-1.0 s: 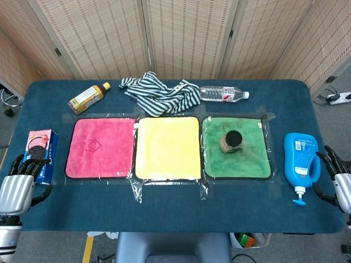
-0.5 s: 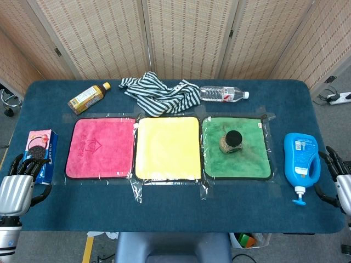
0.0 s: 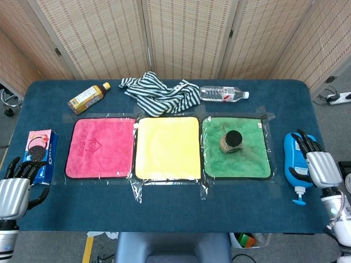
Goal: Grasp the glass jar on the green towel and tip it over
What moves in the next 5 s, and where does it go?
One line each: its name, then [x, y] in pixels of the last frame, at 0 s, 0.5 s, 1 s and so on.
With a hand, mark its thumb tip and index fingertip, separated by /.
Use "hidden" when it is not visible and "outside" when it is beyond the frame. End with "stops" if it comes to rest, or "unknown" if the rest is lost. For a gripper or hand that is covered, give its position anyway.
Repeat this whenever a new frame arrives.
glass jar with black lid: [231, 142] [231, 142] [231, 142] [227, 143] [220, 150] [218, 160] [220, 165] [216, 165] [203, 160] [186, 153] [177, 149]
left robot hand: [48, 188]/[47, 163] [40, 192]/[38, 165] [38, 192]/[36, 166] [37, 192]/[35, 166] [37, 193]/[35, 167] [38, 193]/[36, 167] [38, 194]/[37, 168] [38, 195]/[36, 169] [37, 195]/[35, 170] [34, 195]/[32, 170] [32, 195]/[30, 169]
right robot hand: [290, 168]/[292, 134] [268, 153]/[269, 118] [255, 143]/[256, 109] [240, 139]/[241, 108] [230, 141]/[230, 109] [226, 145]/[223, 113] [231, 157]/[223, 126] [230, 168]/[217, 137] [215, 165]/[202, 135] [198, 158]/[183, 128] [189, 153]/[173, 124]

